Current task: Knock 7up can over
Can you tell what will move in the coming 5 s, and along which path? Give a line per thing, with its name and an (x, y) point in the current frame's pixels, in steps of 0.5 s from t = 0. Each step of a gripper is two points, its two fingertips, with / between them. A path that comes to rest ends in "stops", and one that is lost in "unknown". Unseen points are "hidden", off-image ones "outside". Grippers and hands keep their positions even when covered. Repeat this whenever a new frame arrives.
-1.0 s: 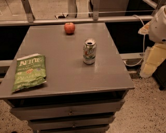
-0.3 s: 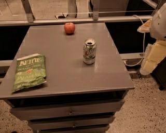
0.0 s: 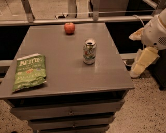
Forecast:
7up can: (90, 51) (90, 51) (90, 51) (88, 51) (84, 52) (83, 52) (83, 51) (84, 51) stops
white robot gripper with yellow fingers: (129, 37)/(133, 76) (113, 42)/(111, 74) (100, 44)/(94, 71) (93, 44)/(86, 69) (87, 42)/(82, 67) (85, 37)/(81, 64) (84, 34)/(82, 62) (87, 34)/(85, 62) (93, 27)/(92, 54) (94, 29)/(93, 54) (92, 35)/(92, 61)

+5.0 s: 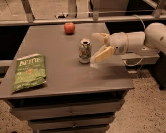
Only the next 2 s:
7up can: (85, 51) (82, 53) (73, 57) (63, 67) (61, 72)
white robot gripper with yellow fingers: (92, 35)/(92, 61) (86, 40)/(88, 68) (75, 43)/(80, 74) (66, 48)/(75, 84) (63, 52)/(72, 89)

